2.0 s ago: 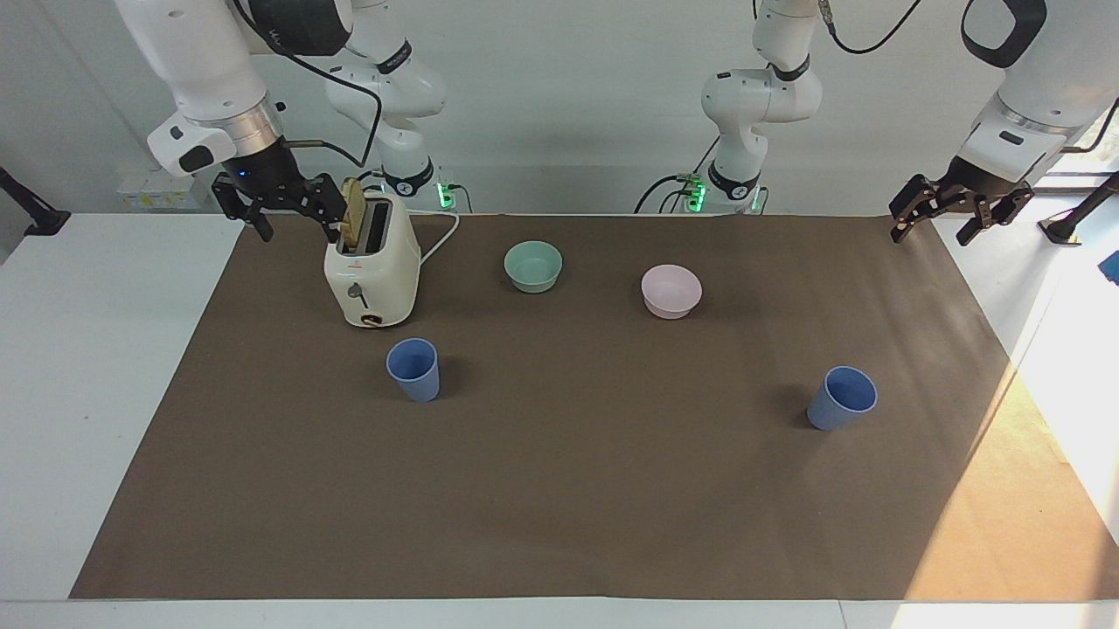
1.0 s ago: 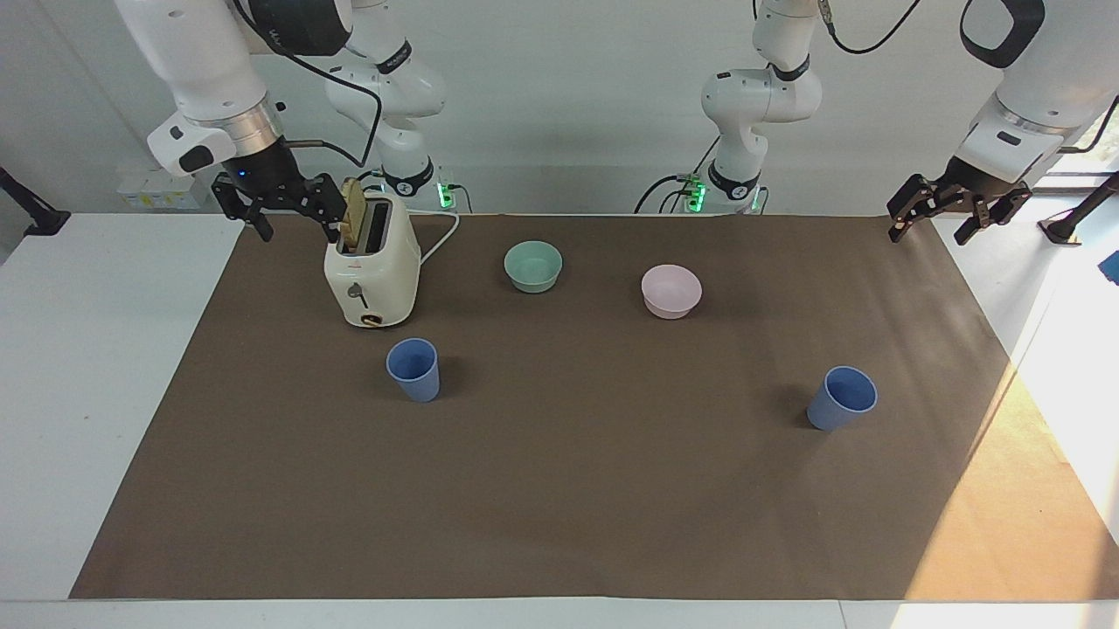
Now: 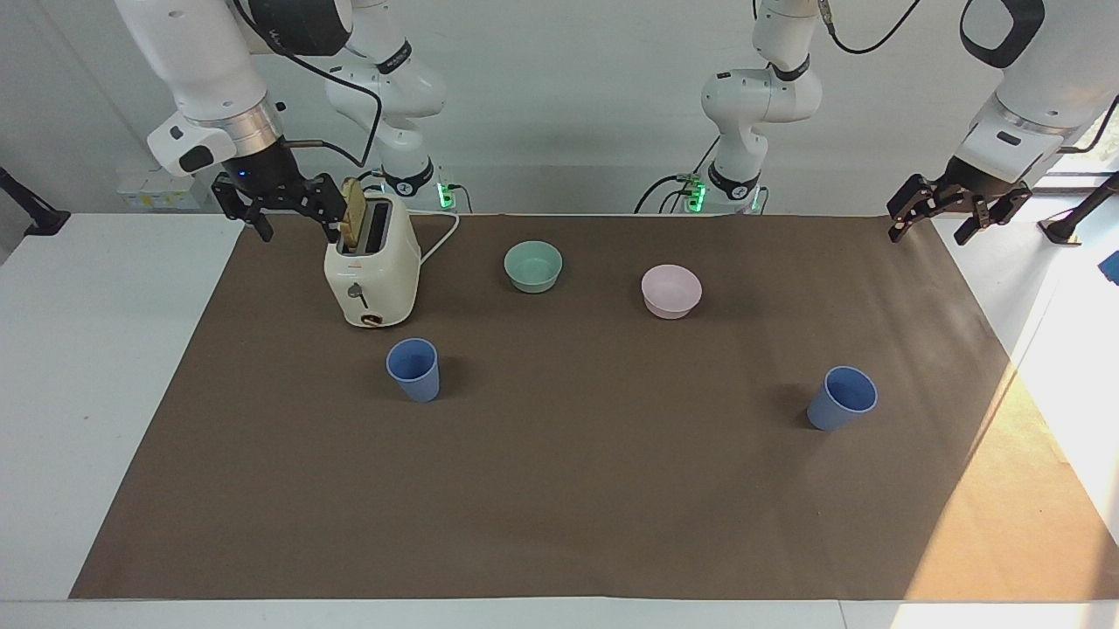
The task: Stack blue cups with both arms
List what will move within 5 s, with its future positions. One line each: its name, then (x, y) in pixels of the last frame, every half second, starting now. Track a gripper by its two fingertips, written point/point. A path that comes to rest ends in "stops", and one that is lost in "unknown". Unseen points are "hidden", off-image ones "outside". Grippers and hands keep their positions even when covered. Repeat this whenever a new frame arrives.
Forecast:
robot's left gripper: (898, 238)/(960, 239) (898, 238)/(960, 240) (898, 238)/(960, 240) (898, 238)/(960, 240) (896, 239)/(958, 240) (896, 239)/(958, 240) (896, 239)/(958, 240) (896, 240)/(958, 241) (895, 247)/(957, 250) (891, 296)/(952, 297) (865, 339)/(920, 340)

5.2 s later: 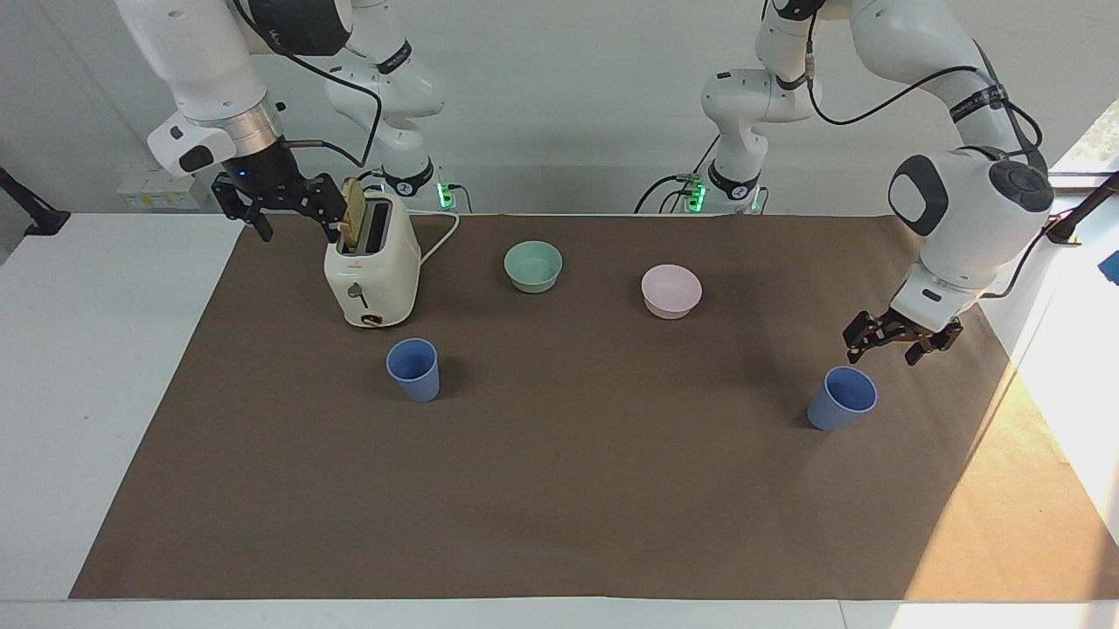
blue cup: (843, 398) (843, 398) (843, 398) (843, 398) (840, 398) (832, 397) (808, 395) (666, 378) (619, 372) stops
robot's left gripper: (857, 358)/(911, 358) (842, 369)/(894, 369) (850, 385)/(903, 384) (853, 392)/(884, 392) (861, 391)/(864, 391) (853, 395)/(856, 395) (756, 391)/(759, 391) (667, 371)/(670, 371) (632, 370)/(635, 370) (617, 366)/(658, 368) (712, 345)/(764, 344)
robot's right gripper: (271, 237)/(332, 238) (271, 237)/(332, 238) (271, 237)/(332, 238) (271, 237)/(332, 238) (271, 237)/(332, 238) (270, 237)/(331, 239) (270, 237)/(331, 239) (270, 237)/(331, 239) (271, 237)/(332, 239) (281, 258)/(340, 260) (320, 318)/(375, 318)

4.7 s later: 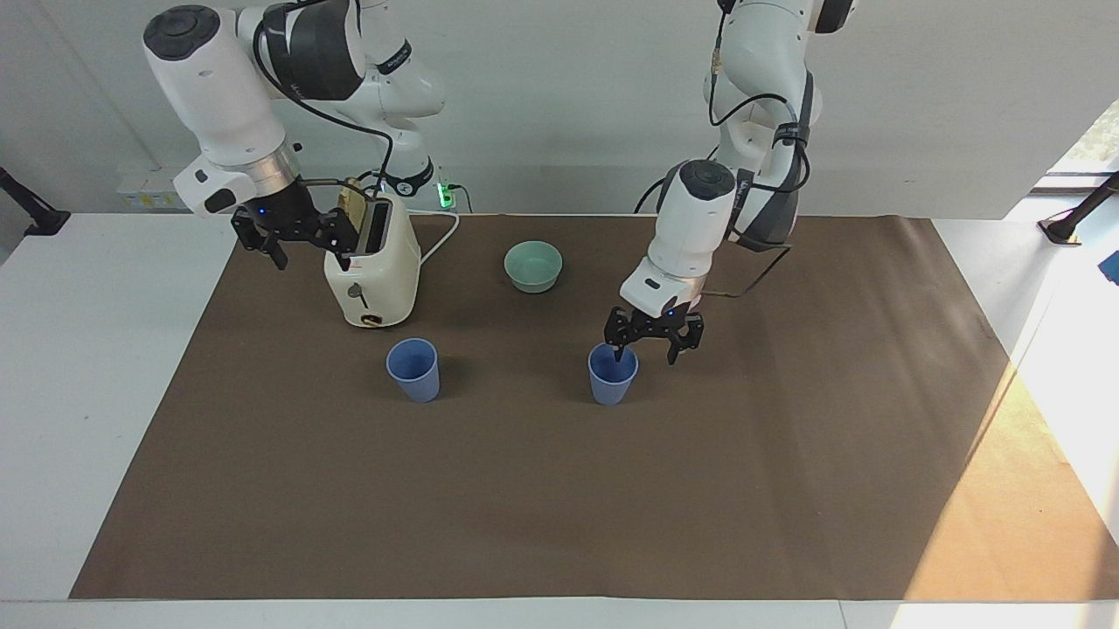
blue cup: (414, 369) (414, 369) (414, 369) (414, 369) (413, 370) (418, 363) (510, 327) (607, 316) (620, 335) (615, 344) (614, 365)
robot's left gripper: (637, 357)/(688, 357) (763, 336)/(816, 335) (870, 302)/(930, 302) (886, 271)/(947, 272) (880, 260)/(940, 261) stops
robot's right gripper: (294, 276)/(351, 277) (336, 346)/(390, 345) (348, 361)/(399, 360) (372, 369)/(403, 368) (389, 370)/(392, 370) (403, 325)/(407, 325) (516, 303)/(519, 303) (581, 309)/(584, 309) (593, 330)/(596, 330) (588, 338)/(591, 339) (575, 341)/(606, 343)

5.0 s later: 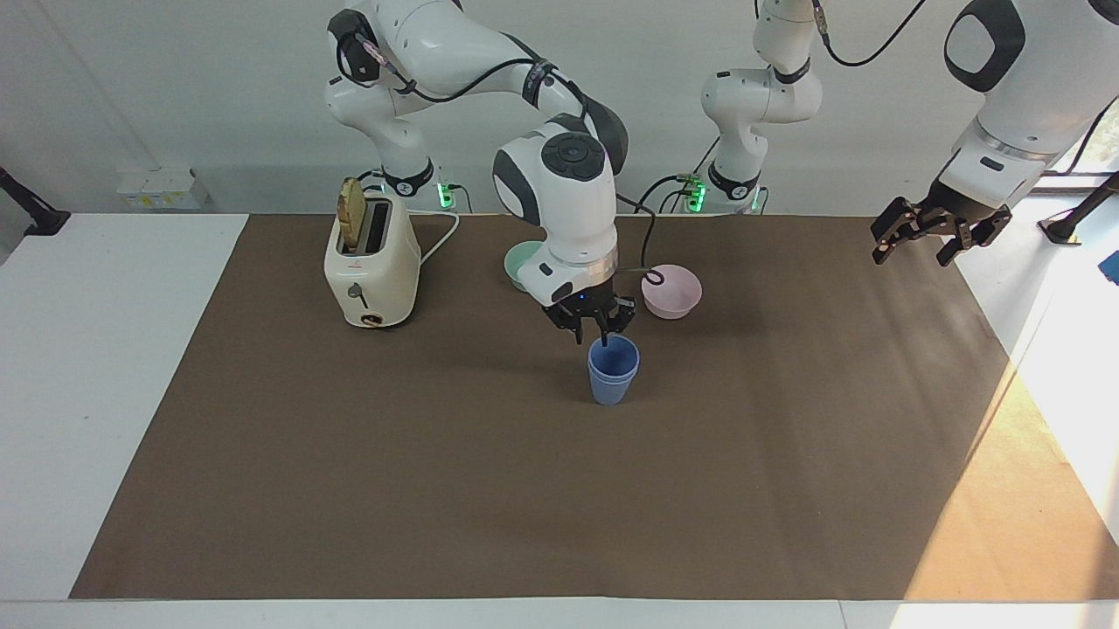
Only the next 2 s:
robot's right gripper: (575, 341)/(605, 343) (520, 343)/(575, 349) (379, 293)/(443, 294) (298, 251)/(365, 251) (297, 257)/(362, 256)

